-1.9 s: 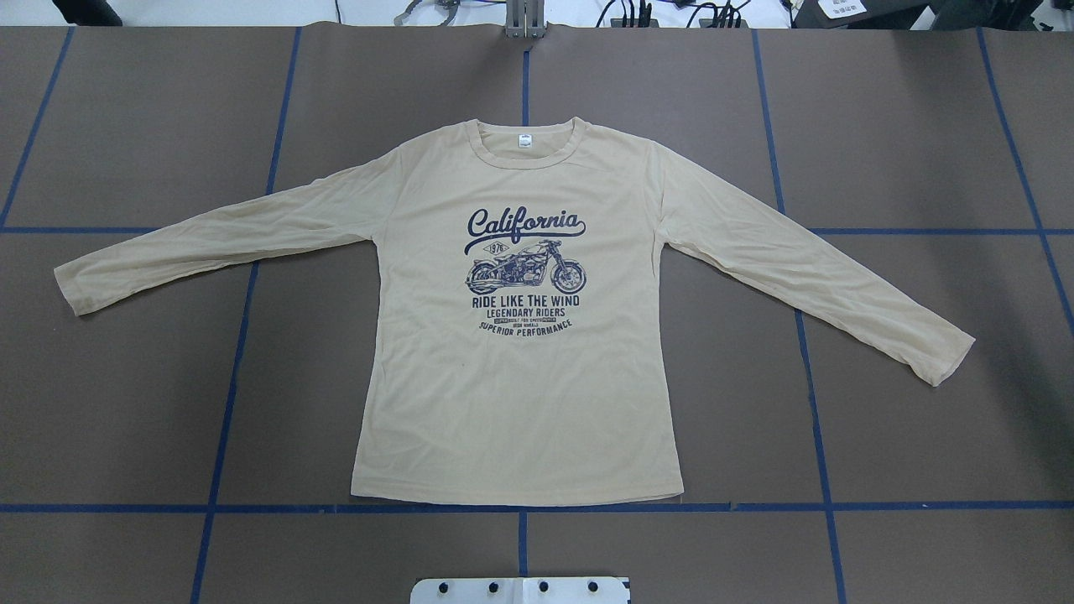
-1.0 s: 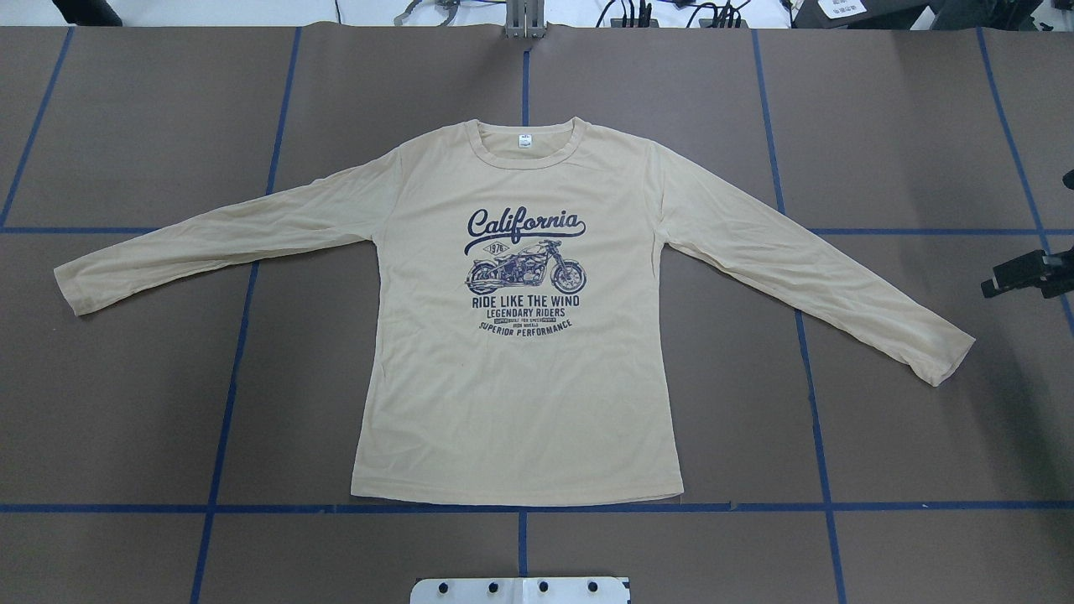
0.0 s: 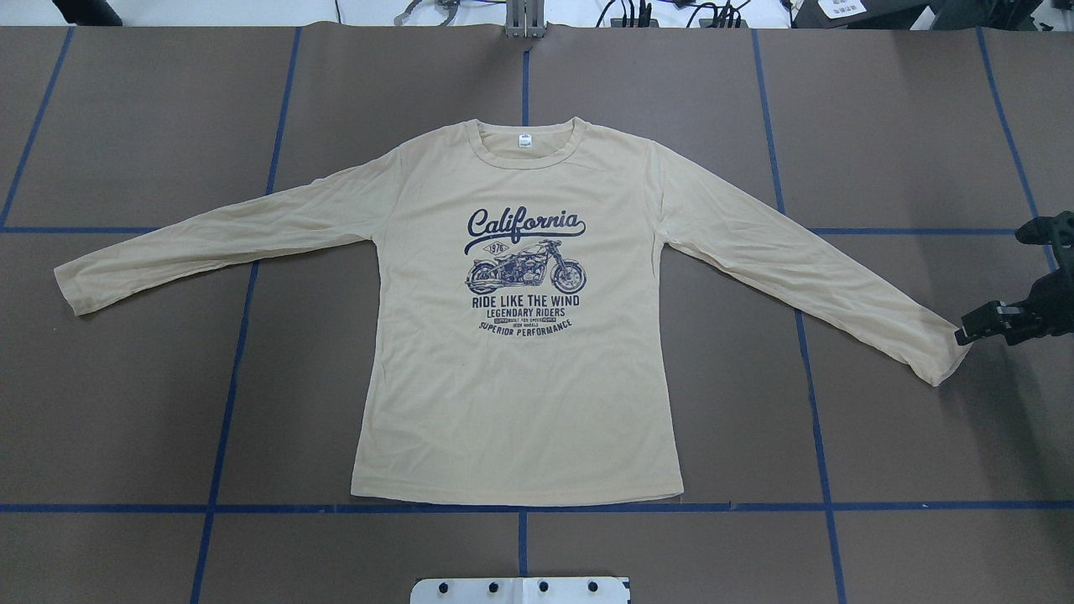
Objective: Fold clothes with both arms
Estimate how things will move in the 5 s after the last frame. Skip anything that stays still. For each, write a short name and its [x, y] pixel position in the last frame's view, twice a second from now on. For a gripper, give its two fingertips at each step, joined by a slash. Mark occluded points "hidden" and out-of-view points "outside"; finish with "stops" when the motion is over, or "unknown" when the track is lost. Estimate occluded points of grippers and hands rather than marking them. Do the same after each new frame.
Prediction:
robot's right gripper: [959, 340]/[1009, 340] [956, 340]/[987, 340] [967, 340]/[967, 340] [957, 338]/[957, 338] [968, 343]/[968, 343] [958, 341]/[995, 346] [952, 336]/[990, 342] [950, 335]/[985, 340] [959, 337]/[967, 338] [953, 330]/[954, 330] [919, 288]/[919, 288]

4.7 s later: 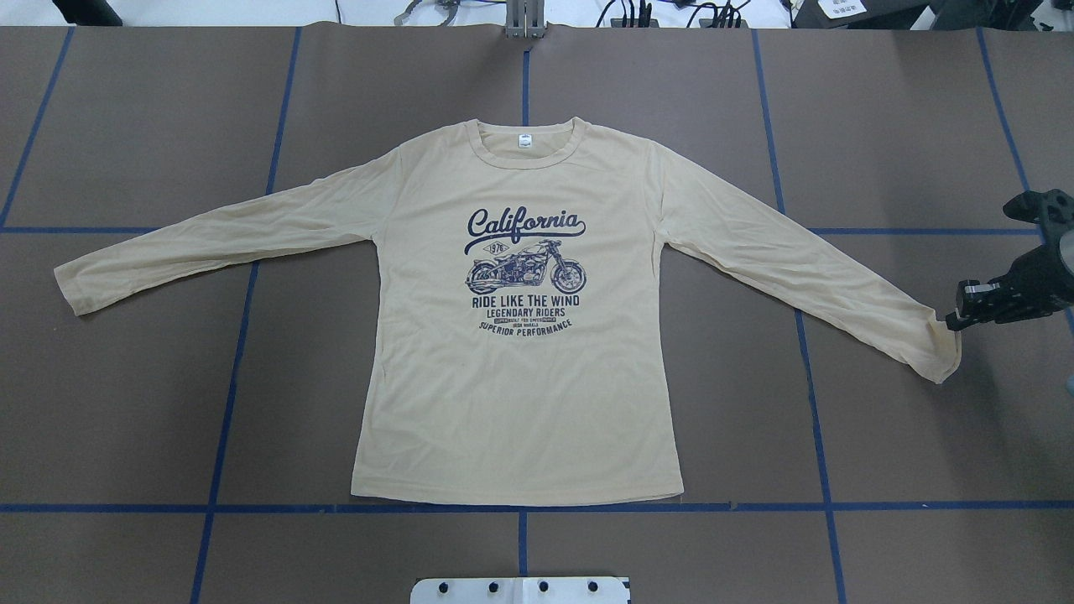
beige long-sleeve shirt: [522, 304] [518, 301] [506, 298] [495, 299] [485, 301] [477, 304] stops
robot's left gripper: outside outside outside outside outside outside outside outside/[13, 223] outside/[36, 239] [9, 236]/[38, 244] [34, 248]/[60, 257]
robot's right gripper: [947, 318]/[947, 318] [854, 243]/[854, 243] [713, 144]/[713, 144] [530, 78]/[530, 78] [407, 109]/[407, 109] [360, 137]/[368, 139] [323, 125]/[379, 144] [499, 151]/[564, 172] [700, 172]/[766, 191] [750, 192]/[816, 209] [755, 196]/[821, 213]

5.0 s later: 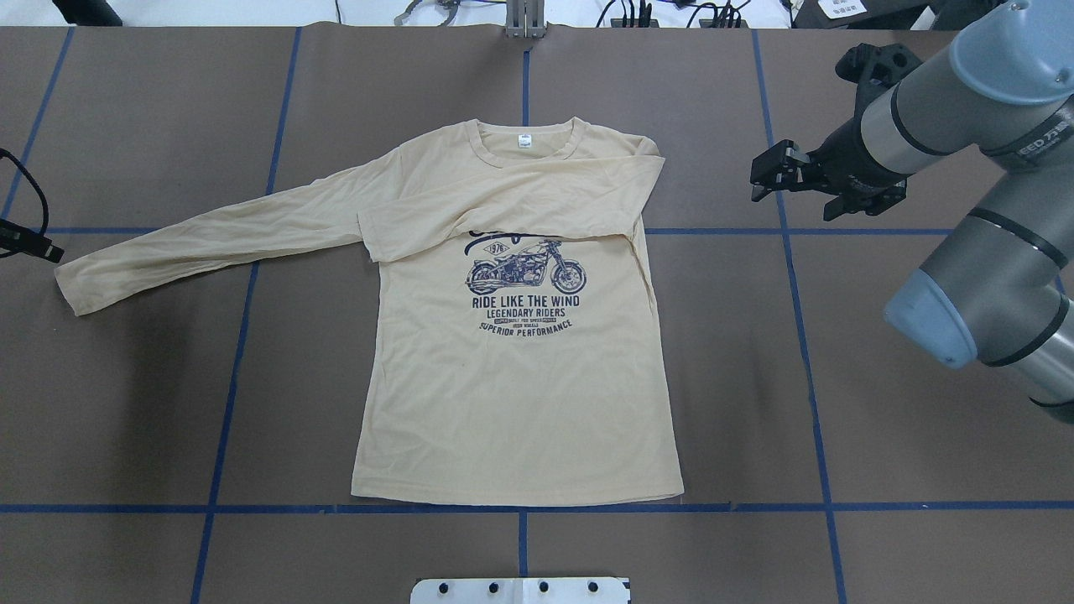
beige long-sleeve shirt: [477, 304] [477, 304] [477, 304] [477, 304] [482, 305] [493, 307] [504, 310] [513, 314] stops
robot's left gripper: [35, 249]/[61, 257] [47, 259]/[72, 267] [55, 266]/[77, 274] [58, 269]/[74, 275] [82, 260]/[82, 260] [170, 186]/[170, 186] [375, 152]/[375, 152] [520, 144]/[520, 144] [583, 121]/[583, 121] [604, 122]/[605, 122] [621, 140]/[641, 129]
robot's right gripper: [755, 196]/[822, 213] [758, 198]/[824, 215] [759, 198]/[825, 215] [759, 198]/[824, 215] [765, 198]/[831, 216] [808, 215]/[875, 228] [847, 224]/[916, 234] [867, 218]/[937, 228] [873, 213]/[943, 224] stops

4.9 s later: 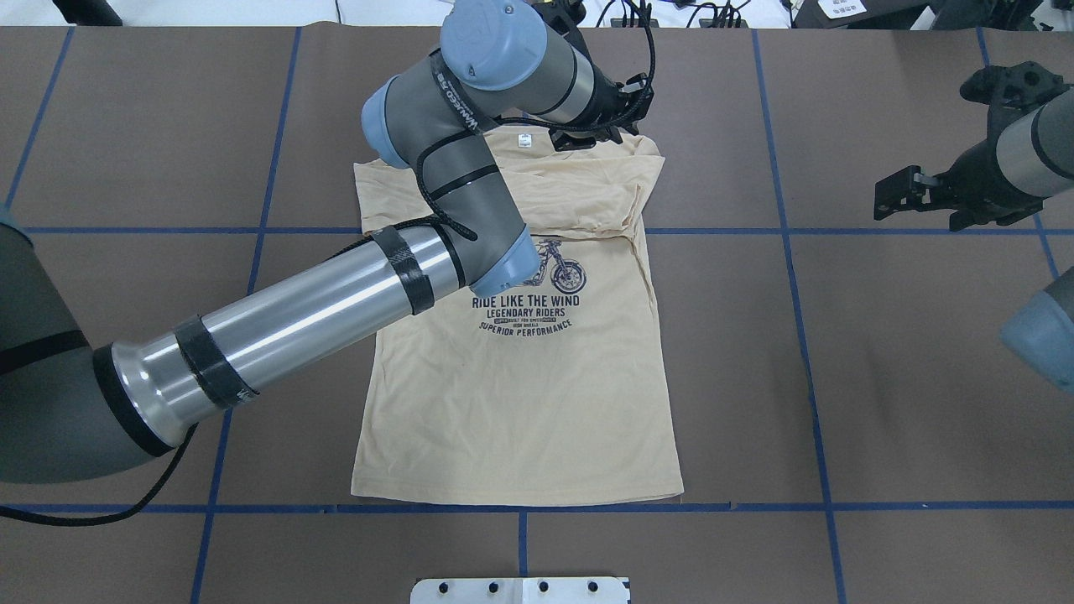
robot's left gripper: [622, 135]/[632, 129] [609, 154]/[652, 129] [514, 202]/[556, 183] [394, 211]/[434, 201] [374, 213]/[414, 203] [375, 215]/[416, 204] [375, 216]/[416, 205] [375, 216]/[415, 206] [373, 217]/[414, 207] [370, 219]/[411, 207] [355, 325]/[395, 309]
robot's right gripper: [878, 214]/[948, 224] [858, 215]/[928, 229] [691, 275]/[753, 305] [639, 399]/[697, 438] [647, 435]/[697, 477] [654, 448]/[697, 485] [654, 457]/[696, 492] [654, 465]/[693, 496] [662, 472]/[682, 489] [683, 487]/[683, 487] [694, 492]/[694, 492]

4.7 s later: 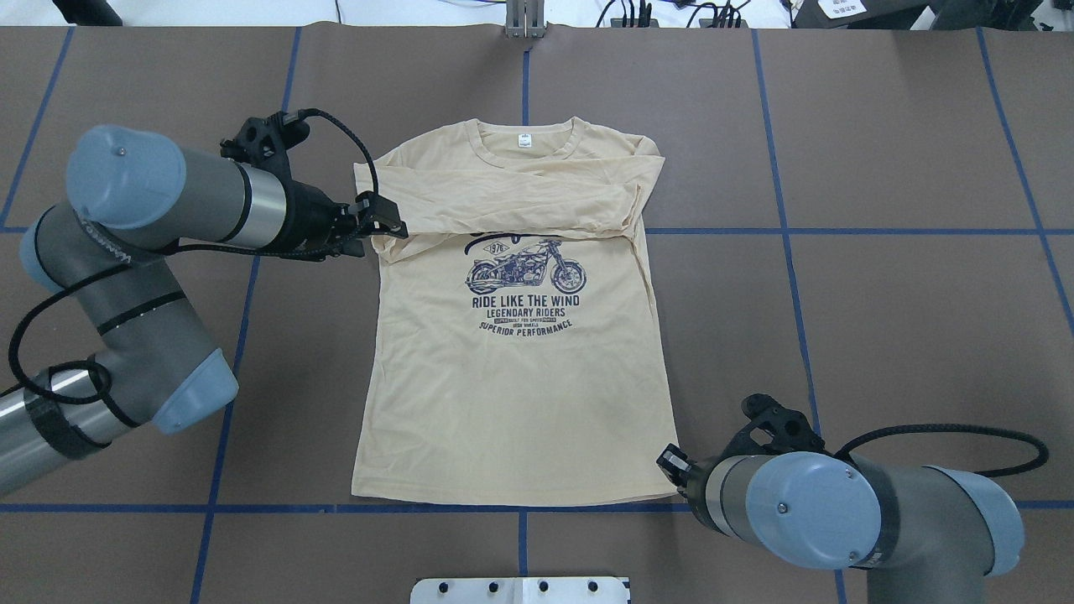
beige long-sleeve shirt: [515, 315] [519, 315] [519, 315] [519, 315] [519, 315] [519, 315] [519, 315] [520, 317] [522, 327] [524, 366] [522, 346]
robot's left gripper: [365, 249]/[405, 233] [336, 418]/[378, 401] [342, 512]/[380, 496] [351, 513]/[385, 498] [348, 505]/[382, 491] [353, 504]/[383, 491] [362, 500]/[386, 490] [373, 482]/[374, 482] [370, 519]/[371, 519] [383, 565]/[384, 564] [389, 425]/[390, 424]
robot's right gripper: [685, 488]/[685, 488] [699, 494]/[699, 494] [700, 495]/[700, 495] [700, 496]/[700, 496] [700, 495]/[700, 495] [700, 497]/[700, 497] [700, 499]/[700, 499] [702, 501]/[702, 501] [700, 514]/[700, 514] [723, 535]/[723, 535] [676, 410]/[676, 410]

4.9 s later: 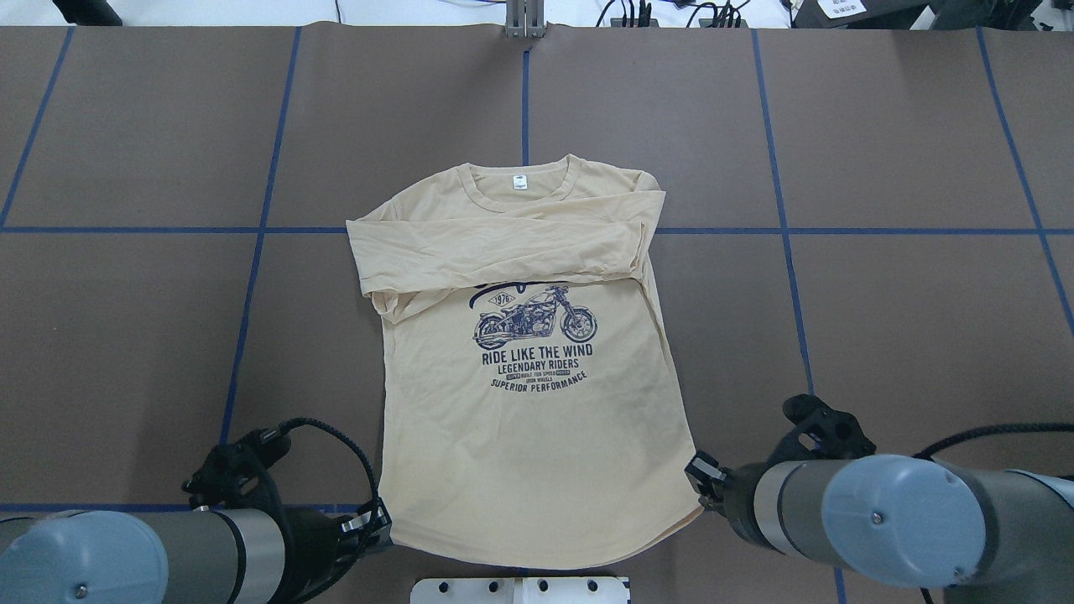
beige long-sleeve shirt: [524, 364] [516, 284] [513, 266] [512, 253] stops
robot's left gripper: [390, 475]/[391, 474] [360, 287]/[361, 286] [326, 226]/[327, 225] [339, 194]/[340, 193] [350, 179]/[351, 179] [352, 171]/[353, 171] [348, 173]/[359, 167] [346, 147]/[362, 138] [330, 148]/[349, 135] stops
robot's right gripper: [687, 454]/[687, 454] [686, 263]/[686, 263] [701, 151]/[701, 151] [672, 118]/[672, 118] [655, 135]/[655, 135] [654, 147]/[654, 147] [634, 134]/[661, 148] [624, 114]/[674, 148] [676, 192]/[716, 241] [654, 255]/[684, 308] [645, 283]/[674, 332]

